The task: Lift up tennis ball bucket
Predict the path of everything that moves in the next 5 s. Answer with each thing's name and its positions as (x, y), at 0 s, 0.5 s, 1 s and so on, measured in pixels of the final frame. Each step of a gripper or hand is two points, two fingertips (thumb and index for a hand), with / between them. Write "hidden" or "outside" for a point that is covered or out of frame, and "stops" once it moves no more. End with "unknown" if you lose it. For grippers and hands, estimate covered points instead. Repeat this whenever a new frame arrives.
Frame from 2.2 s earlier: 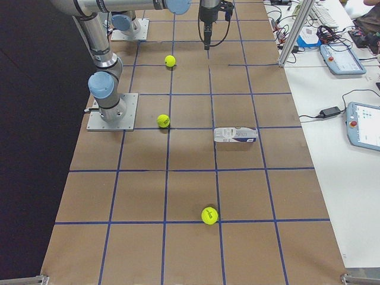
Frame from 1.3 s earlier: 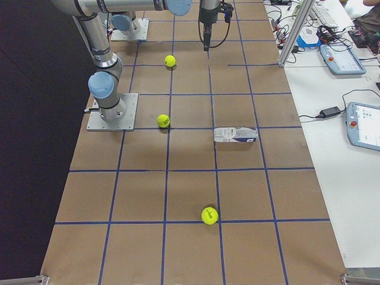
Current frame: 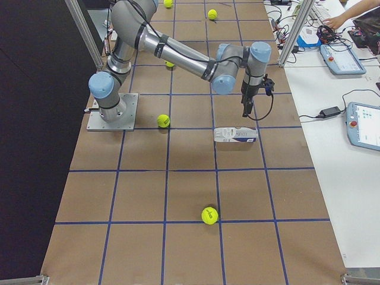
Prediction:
clear tennis ball can with white label: (236, 135) (236, 135) (236, 135) (236, 134) (235, 121) (231, 94) (228, 68) (223, 59) (217, 56) (215, 53) (215, 53)
human hand: (324, 21)/(322, 26) (332, 20)/(329, 23) (341, 20)/(336, 20) (345, 19)/(339, 18) (343, 19)/(337, 18) outside outside outside outside (340, 20)/(334, 17) (341, 20)/(336, 18)
robot's right gripper: (243, 105)/(245, 117) (246, 123)/(248, 136) (242, 129)/(245, 142) (243, 129)/(245, 141) (248, 127)/(249, 133) (247, 101)/(251, 106) (234, 60)/(240, 63) (218, 40)/(224, 41) (211, 44)/(216, 44) (209, 46)/(218, 45) (211, 42)/(225, 39)

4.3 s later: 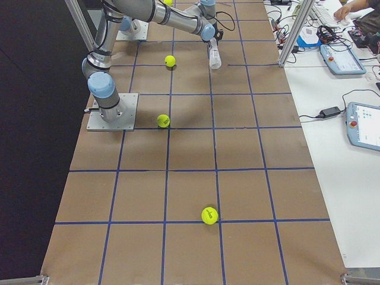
robot's left gripper: outside outside outside outside outside outside/(203, 5) (211, 15)/(213, 16) (217, 33)/(220, 31) (214, 42)/(218, 39) (212, 44)/(216, 40) (215, 41)/(217, 39)
robot's right gripper: (210, 46)/(216, 45) (208, 45)/(221, 42) (220, 40)/(234, 38) (237, 40)/(251, 44) (228, 45)/(236, 56) (210, 35)/(210, 47) (205, 39)/(205, 51) (205, 42)/(205, 54) stops

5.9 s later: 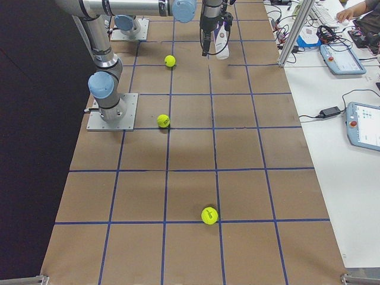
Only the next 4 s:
clear tennis ball can with white label: (221, 40) (225, 32) (227, 29) (229, 33) (230, 37) stops
robot's left gripper: (221, 26)/(221, 26) (223, 16)/(223, 16) (228, 18)/(227, 19) (227, 25)/(227, 26) (228, 29)/(228, 30) (229, 29)/(227, 32) (229, 17)/(223, 23) outside/(212, 2) outside

